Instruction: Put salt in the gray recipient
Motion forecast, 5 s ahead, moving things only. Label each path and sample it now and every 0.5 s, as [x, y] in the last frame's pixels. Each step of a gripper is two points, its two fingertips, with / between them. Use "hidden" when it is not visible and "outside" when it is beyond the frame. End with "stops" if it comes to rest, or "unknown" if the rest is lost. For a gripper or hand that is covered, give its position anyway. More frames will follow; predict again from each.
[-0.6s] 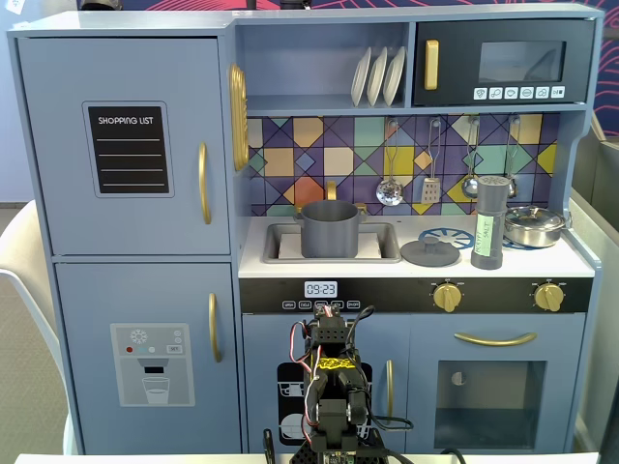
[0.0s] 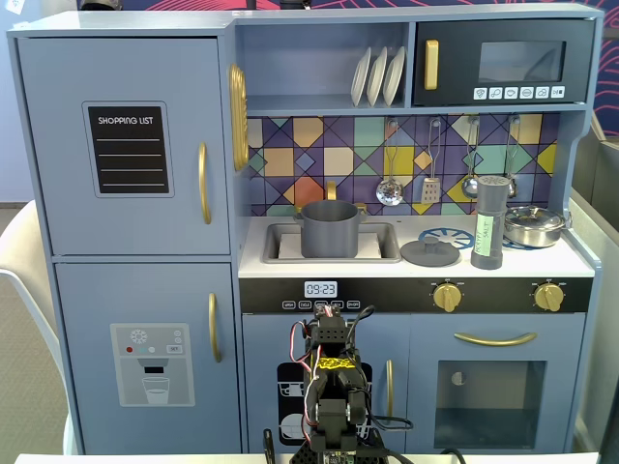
gray salt shaker with green label: [489, 222] [489, 222] [489, 222] [490, 222] [490, 218] [467, 192] [362, 164] [310, 152] [306, 150] [301, 148] [309, 158]
black robot gripper: [327, 311]/[332, 311] [378, 278]/[392, 278] [429, 246]/[452, 246] [473, 219]/[504, 219] [485, 214]/[517, 214] [459, 190]/[485, 186] [361, 178]/[373, 143] [301, 165]/[324, 142] [296, 161]/[321, 139] [291, 157]/[317, 136] [297, 166]/[323, 146]

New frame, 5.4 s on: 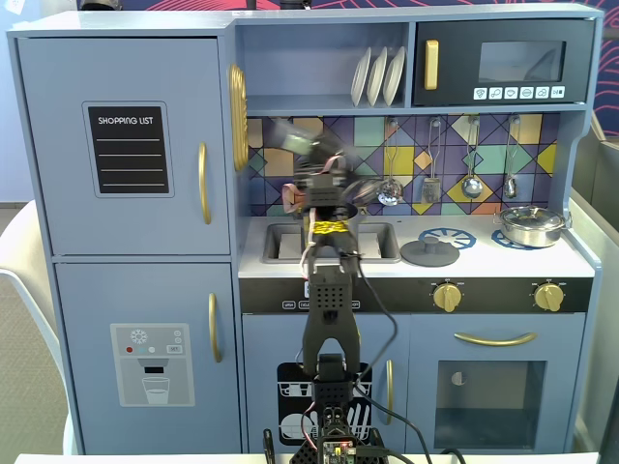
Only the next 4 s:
gray salt shaker with green label: [314, 150] [470, 159] [485, 196] [491, 216] [493, 222] stops
black robot gripper: [307, 161]/[328, 133] [462, 150]/[491, 153] [476, 185]/[507, 187] [481, 204]/[513, 205] [483, 213]/[517, 216] [477, 216]/[511, 222] [436, 235]/[464, 242] [359, 292]/[371, 294] [327, 313]/[333, 313]

